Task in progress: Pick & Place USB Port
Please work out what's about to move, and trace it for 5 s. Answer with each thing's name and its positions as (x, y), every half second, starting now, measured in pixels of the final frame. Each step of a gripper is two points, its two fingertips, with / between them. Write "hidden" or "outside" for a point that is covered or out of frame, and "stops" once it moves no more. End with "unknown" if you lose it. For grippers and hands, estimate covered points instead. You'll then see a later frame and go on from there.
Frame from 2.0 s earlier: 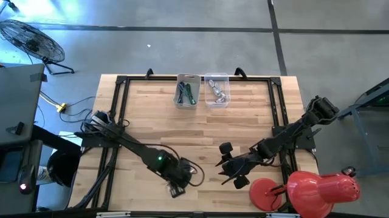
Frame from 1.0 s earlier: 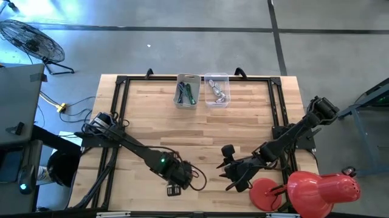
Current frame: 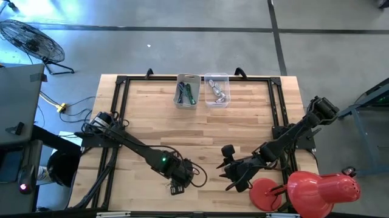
white coiled USB cable: (174, 182) (174, 182) (174, 182) (174, 182) (174, 181) (174, 178) hidden hidden (184, 93) (185, 96) (186, 95)
robot's left gripper: (180, 171)/(181, 180) (178, 175)/(180, 184) (180, 170)/(182, 179) (180, 172)/(182, 181) (180, 173)/(181, 180) (180, 171)/(179, 172) (187, 149)/(187, 150) (186, 95)/(187, 96) (189, 80)/(189, 81) (190, 90)/(191, 91) (189, 86)/(192, 90)
robot's right gripper: (220, 176)/(217, 169) (221, 177)/(218, 171) (223, 180)/(220, 174) (223, 181)/(221, 174) (225, 184)/(222, 177) (225, 184)/(222, 177) (223, 179)/(221, 172) (221, 178)/(219, 171) (219, 175)/(218, 168) (222, 173)/(220, 167) (220, 167)/(218, 161)

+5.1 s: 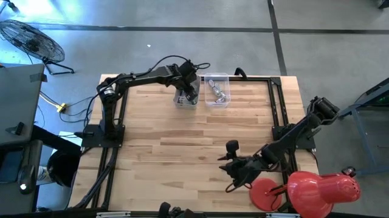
robot's left gripper: (189, 86)/(192, 90) (193, 72)/(195, 79) (175, 68)/(175, 69) (142, 70)/(142, 70) (121, 78)/(121, 78) (128, 87)/(128, 87) (126, 93)/(126, 93) (146, 113)/(146, 113) (153, 124)/(153, 124) (154, 125)/(154, 125) (154, 119)/(154, 119)
robot's right gripper: (219, 167)/(218, 160) (217, 152)/(217, 146) (222, 129)/(222, 128) (257, 101)/(257, 101) (282, 89)/(282, 89) (279, 96)/(279, 96) (272, 108)/(272, 108) (262, 117)/(262, 117) (255, 123)/(255, 123) (248, 129)/(248, 129) (248, 128)/(248, 128)

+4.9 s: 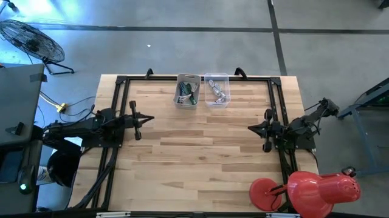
robot's right gripper: (248, 128)/(248, 128) (248, 128)/(248, 128) (248, 128)/(248, 128) (248, 128)/(248, 128) (249, 121)/(249, 121) (246, 117)/(246, 117) (243, 114)/(243, 114) stops

